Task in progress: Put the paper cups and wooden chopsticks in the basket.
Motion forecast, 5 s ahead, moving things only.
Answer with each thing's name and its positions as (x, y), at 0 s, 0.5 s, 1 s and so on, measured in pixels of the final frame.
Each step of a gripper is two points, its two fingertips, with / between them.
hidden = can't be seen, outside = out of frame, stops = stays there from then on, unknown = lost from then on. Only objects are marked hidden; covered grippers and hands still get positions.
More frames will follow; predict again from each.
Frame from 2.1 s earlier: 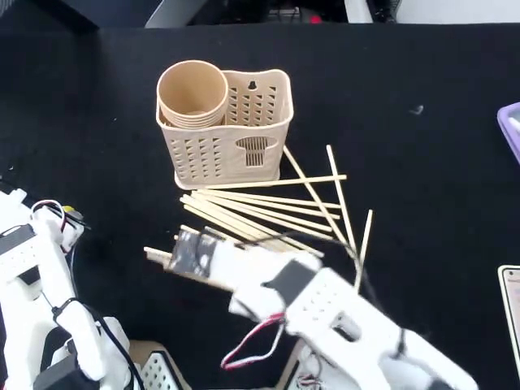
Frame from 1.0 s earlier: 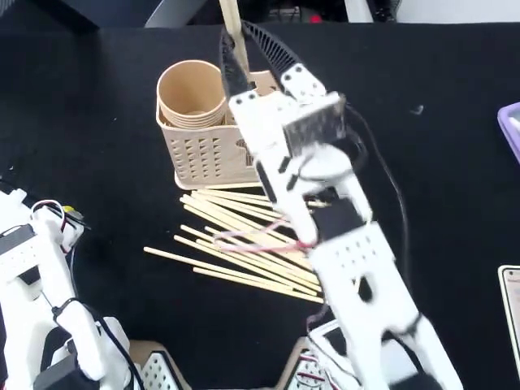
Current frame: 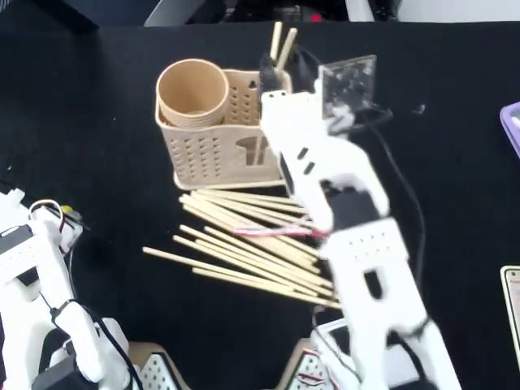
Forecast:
wooden chopstick: (271, 94) (267, 108) (264, 122) (262, 131) stops
wooden chopstick: hidden hidden hidden (318, 203) (311, 204) (310, 203) (311, 204) (312, 205) (301, 212) (291, 219) (280, 226)
wooden chopstick: (275, 182) (275, 182) (275, 182) (275, 182) (272, 185) (270, 185) (271, 185) (272, 184) (273, 189) (274, 194) (275, 198)
right gripper: (265, 54)/(296, 46) (289, 113)/(318, 107) (312, 173)/(341, 168) (323, 207)/(352, 203) (314, 208)/(339, 201) (310, 216)/(331, 206) (313, 216)/(332, 204) (317, 215)/(335, 204) (315, 225)/(332, 212) (313, 234)/(329, 220) (310, 243)/(327, 228)

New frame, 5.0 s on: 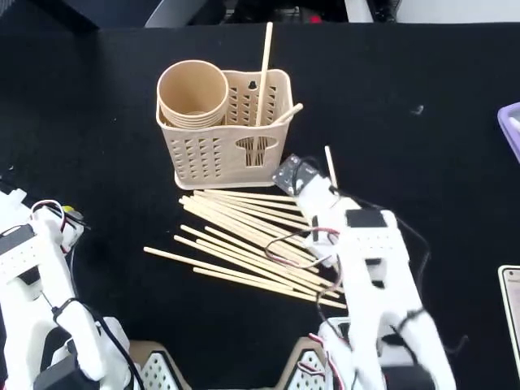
wooden chopstick: (280, 226) (273, 229) (266, 227) stops
wooden chopstick: (245, 266) (245, 266) (245, 266) (245, 264) (245, 263) (245, 262) (243, 255) (236, 217) (237, 157) (238, 97) (240, 77)
wooden chopstick: (268, 268) (268, 268) (268, 275) (267, 280) (266, 278) (263, 275) (262, 264) (257, 225) (249, 158) (240, 92) (238, 69)
right gripper: (310, 243)/(327, 228) (302, 259)/(315, 242) (280, 274)/(291, 254) (263, 280)/(273, 259) (260, 277)/(268, 259) (259, 275)/(265, 262) (256, 264)/(260, 255) (252, 227)/(257, 217) (243, 164)/(252, 156) (235, 101)/(247, 95) (234, 77)/(249, 72)

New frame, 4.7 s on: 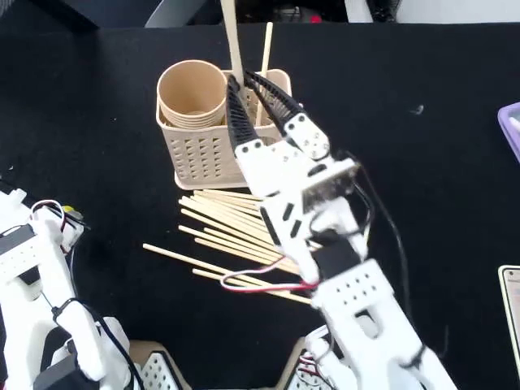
wooden chopstick: (239, 73) (241, 79) (242, 86) (240, 93) (235, 101) stops
wooden chopstick: (237, 65) (238, 72) (239, 79) (239, 90) (237, 103) stops
right gripper: (232, 76)/(245, 71) (236, 79)/(252, 72) (241, 82)/(258, 73) (254, 101)/(274, 91) (273, 128)/(296, 117) (258, 258)/(276, 242) (250, 278)/(267, 258) (245, 289)/(258, 265) (244, 288)/(253, 270) (243, 287)/(249, 275) (242, 280)/(247, 270)

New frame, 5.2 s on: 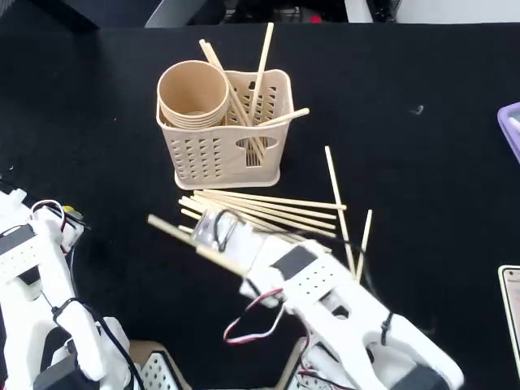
wooden chopstick: (220, 257) (188, 190) (217, 144) (245, 98) (266, 64) (262, 80) (258, 96) stops
wooden chopstick: (268, 286) (248, 232) (257, 165) (265, 98) (270, 52) (258, 91) (247, 129) (245, 136) stops
right gripper: (242, 275)/(247, 265) (221, 226)/(229, 214) (236, 159)/(247, 150) (250, 92)/(265, 87) (263, 42)/(281, 39) (272, 59)/(291, 54) (281, 76)/(301, 69) (280, 132)/(300, 122) (277, 198)/(296, 184) (272, 243)/(291, 225) (264, 255)/(279, 233)

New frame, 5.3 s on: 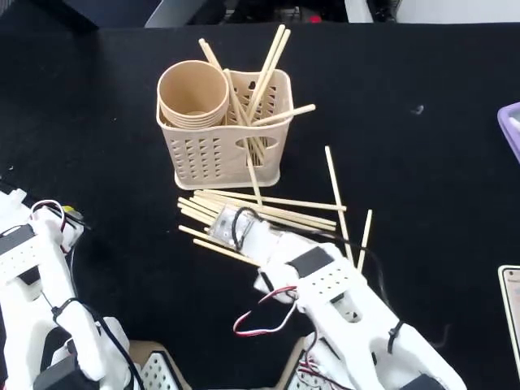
wooden chopstick: (251, 254) (248, 261) (246, 265) (247, 263) (247, 254) (239, 218) (236, 163) (250, 126) (245, 98) (246, 88) (259, 106)
wooden chopstick: (266, 266) (265, 276) (264, 278) (264, 276) (263, 266) (250, 225) (245, 167) (253, 126) (245, 90) (243, 85) (252, 127)
wooden chopstick: (250, 241) (248, 250) (248, 251) (248, 251) (248, 248) (247, 237) (252, 277) (250, 287) stops
right gripper: (258, 262)/(271, 237) (256, 272)/(269, 250) (254, 275)/(265, 255) (253, 272)/(261, 257) (252, 262)/(259, 248) (240, 229)/(250, 216) (237, 177)/(251, 166) (239, 118)/(257, 109) (234, 91)/(249, 83) (254, 88)/(273, 82) (312, 118)/(345, 117)

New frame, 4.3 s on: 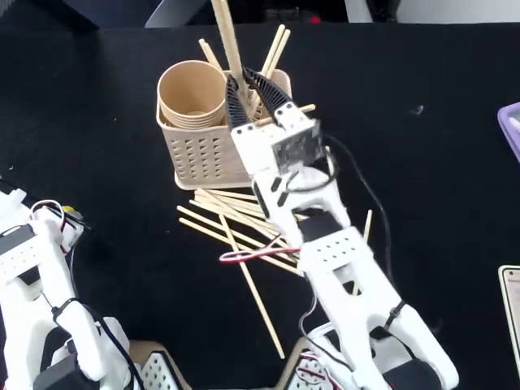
wooden chopstick: (241, 81) (254, 99) (266, 116) stops
wooden chopstick: (240, 69) (249, 110) (258, 151) stops
wooden chopstick: (252, 286) (251, 288) (250, 289) (250, 289) (250, 289) (249, 290) (246, 293) (244, 295) (226, 297) (198, 294) (193, 281)
left gripper: (39, 226)/(49, 221) (45, 225)/(54, 220) (50, 225)/(59, 219) (84, 225)/(93, 222) (146, 240)/(153, 241) (209, 261)/(219, 266) (211, 263)/(227, 269) (209, 258)/(231, 267) (211, 255)/(227, 261) (215, 251)/(222, 255) (219, 244)/(225, 248)
right gripper: (231, 76)/(245, 68) (289, 106)/(316, 103) (347, 136)/(388, 138) (346, 195)/(381, 199) (359, 216)/(387, 222) (366, 223)/(390, 229) stops

